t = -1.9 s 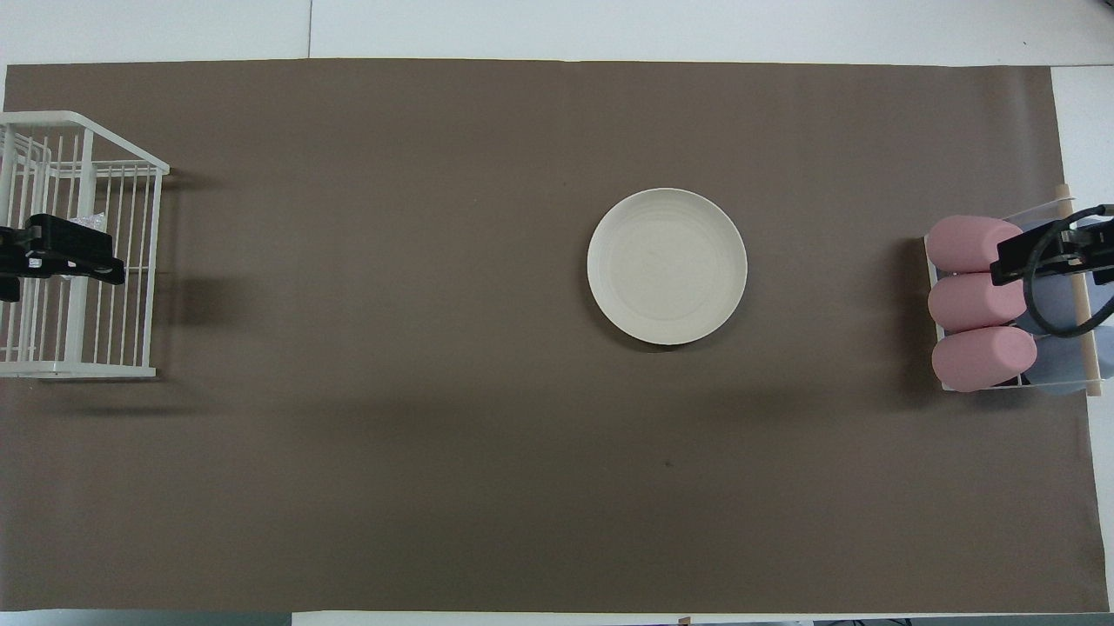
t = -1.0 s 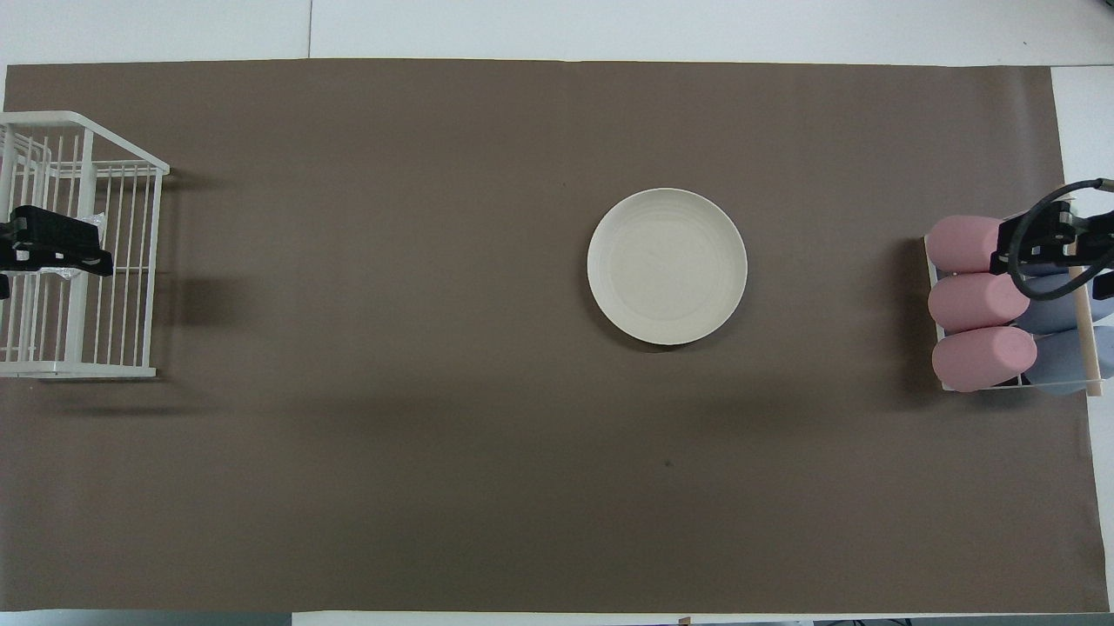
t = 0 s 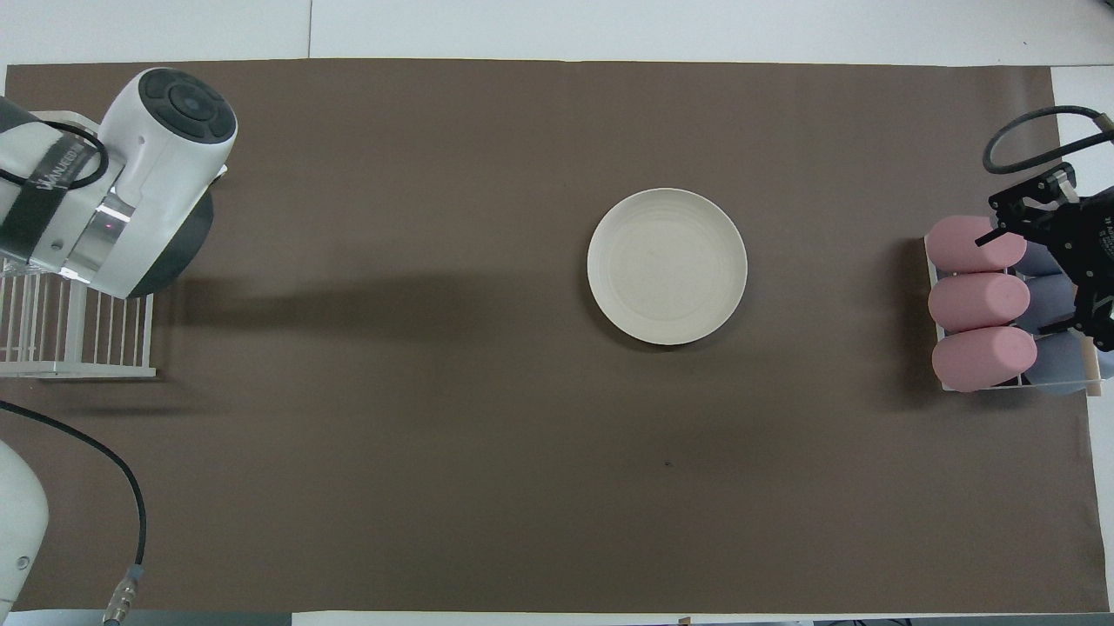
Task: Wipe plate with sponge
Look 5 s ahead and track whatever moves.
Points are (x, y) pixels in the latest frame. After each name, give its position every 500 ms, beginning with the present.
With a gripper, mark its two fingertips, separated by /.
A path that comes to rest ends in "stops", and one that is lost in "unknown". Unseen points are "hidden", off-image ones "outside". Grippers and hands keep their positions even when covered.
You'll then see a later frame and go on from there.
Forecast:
silver mesh sponge: hidden (38, 261) (38, 261) (59, 244) (122, 249) (206, 258) (344, 290) (424, 339) (499, 383) (533, 402) (538, 403)
robot's left gripper: (132, 258)/(38, 249) (120, 249)/(29, 237) (81, 248)/(64, 246) (84, 235)/(80, 235) (130, 243)/(126, 244) (183, 225)/(181, 227) (301, 279)/(301, 281) (410, 347)/(410, 348) (471, 388)/(471, 389) (496, 400)/(496, 401) (496, 400)/(496, 400)
robot's right gripper: (1047, 320)/(987, 241) (1008, 337)/(966, 252) (901, 340)/(872, 249) (868, 339)/(849, 244) (871, 339)/(852, 245) (860, 343)/(839, 248) (850, 348)/(827, 254) (846, 353)/(821, 260) (754, 372)/(734, 276) (627, 445)/(607, 350) (593, 452)/(581, 358)

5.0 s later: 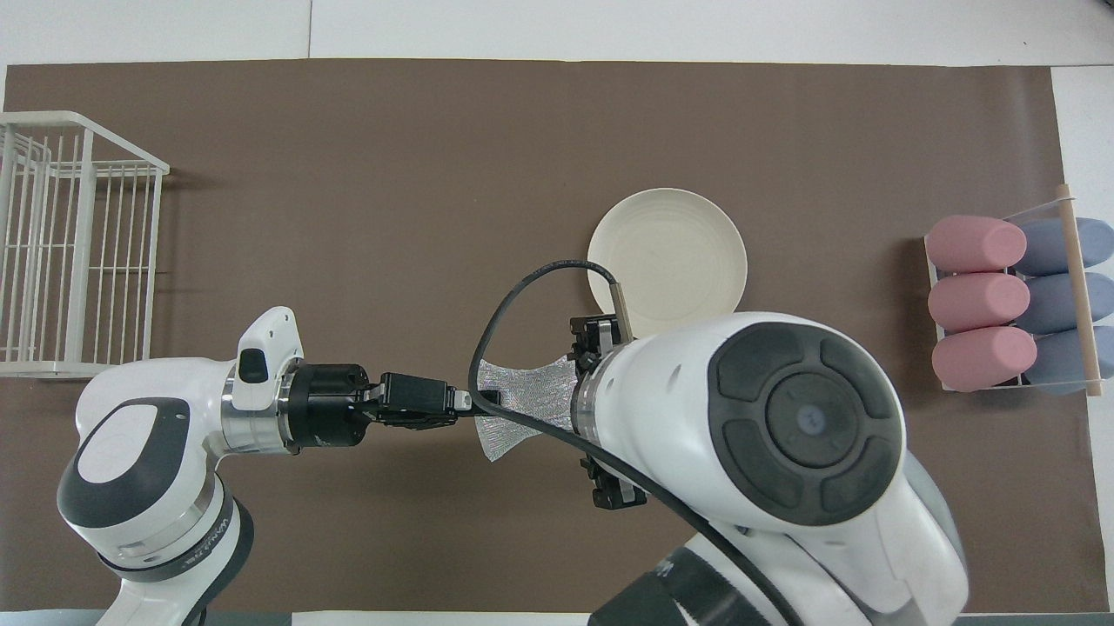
silver mesh sponge: (538, 403) (534, 403) (531, 407) (527, 411) (527, 414) (571, 353) (618, 304) (654, 297) (661, 293) (635, 304) (676, 290)
robot's left gripper: (496, 400)/(496, 400) (495, 399)/(495, 400) (494, 399)/(494, 399) (494, 403)/(495, 403) (482, 397)/(487, 416) (421, 385)/(418, 410) (348, 387)/(322, 403) (285, 385)/(236, 391) (238, 367)/(173, 364) stops
robot's right gripper: (594, 453)/(581, 359) (564, 463)/(551, 374) (553, 450)/(546, 396) (546, 418)/(545, 413) (545, 419)/(544, 415) (629, 305)/(628, 301) (641, 295)/(640, 292) (675, 285)/(673, 283) (672, 288)/(671, 285) (655, 292)/(654, 290) (693, 278)/(692, 276)

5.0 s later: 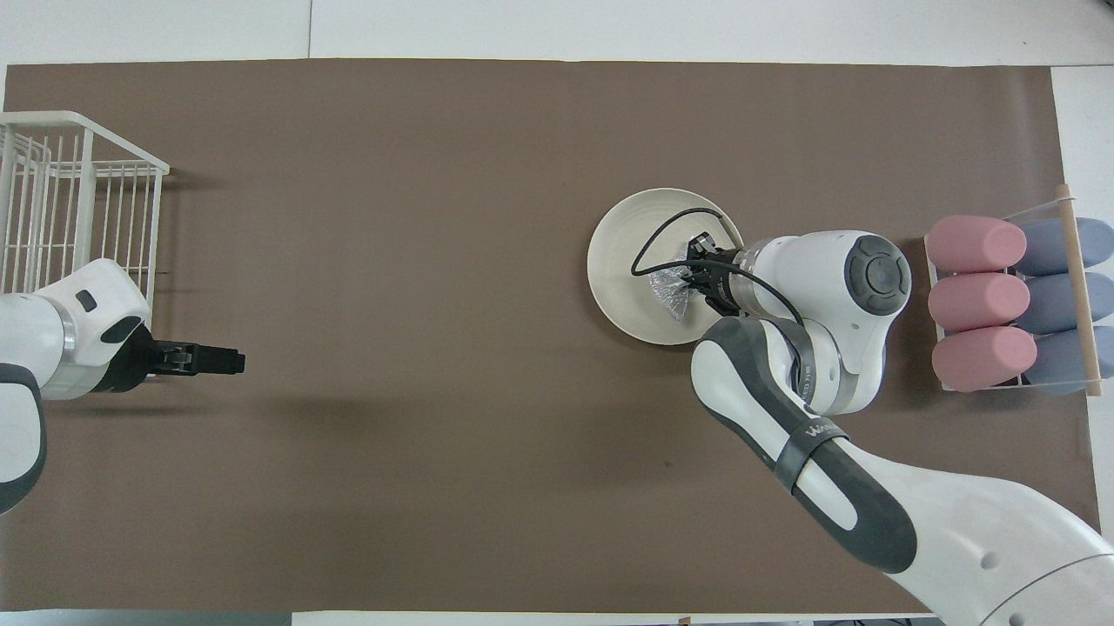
silver mesh sponge: (679, 289) (639, 298) (619, 286) (594, 306) (544, 332) (541, 342) (541, 343) (541, 344) (543, 348) (550, 349) (470, 336)
robot's left gripper: (237, 362)/(171, 360) (237, 362)/(172, 360) (239, 362)/(174, 362) (307, 337)/(266, 357) (369, 314)/(353, 348) (403, 294)/(402, 336) (495, 320)/(478, 354) (540, 329)/(523, 355) (535, 340)/(533, 343) (533, 342)/(531, 344) (457, 329)/(456, 331)
robot's right gripper: (689, 279)/(688, 277) (643, 301)/(642, 298) (633, 281)/(632, 278) (621, 300)/(620, 296) (575, 336)/(575, 332) (570, 346)/(569, 342) (570, 346)/(569, 342) (570, 346)/(570, 342) (570, 346)/(570, 342) (599, 359)/(588, 310) (790, 348)/(727, 277)

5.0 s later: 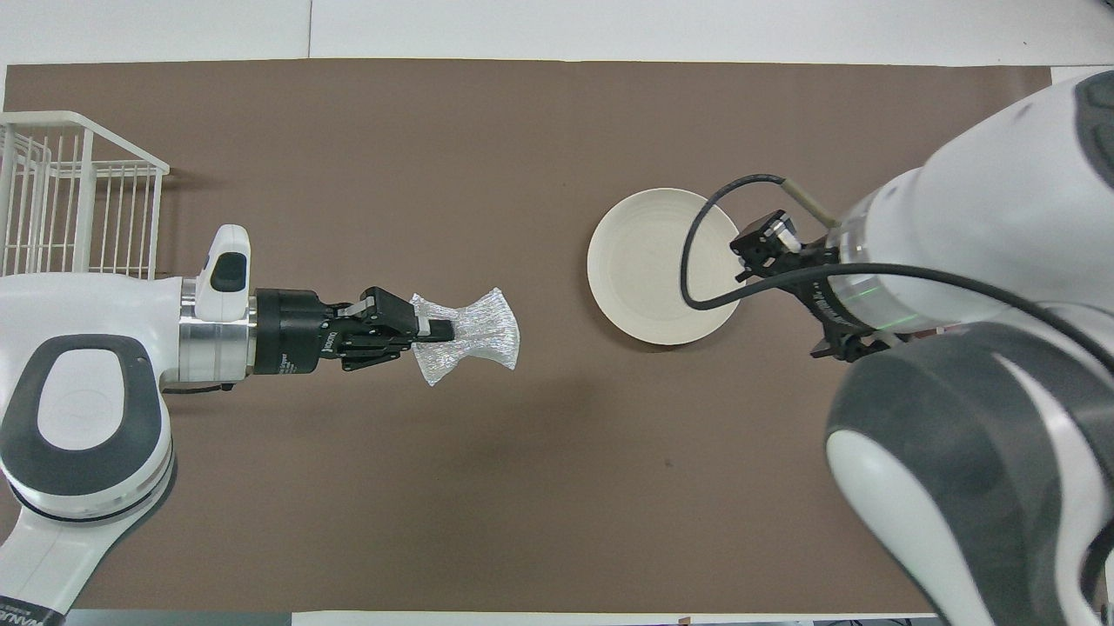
silver mesh sponge: (465, 336) (363, 343) (244, 321) (119, 299) hidden hidden (52, 264) (50, 264) (41, 261) (38, 259) hidden
robot's left gripper: (450, 328)/(449, 331) (365, 347)/(363, 348) (244, 305)/(239, 306) (114, 279)/(108, 279) outside outside (54, 244)/(48, 244) (55, 246)/(50, 246) (56, 242)/(37, 241) (93, 241)/(8, 233) (91, 235)/outside
robot's right gripper: (805, 346)/(740, 276) (980, 291)/(893, 267) (1035, 265)/(944, 271) (1054, 271)/(963, 274) (1071, 264)/(980, 272) (1080, 265)/(987, 269) stops

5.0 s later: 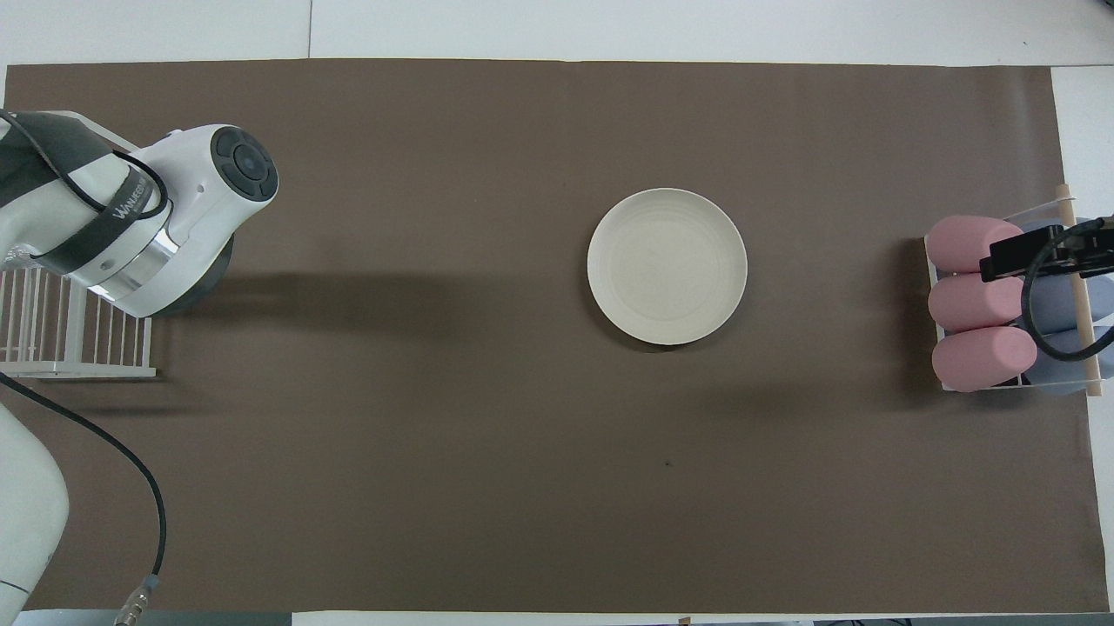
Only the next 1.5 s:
robot's left gripper: (91, 236)/outside (71, 220)/outside (81, 249)/outside (149, 293)/(57, 311)

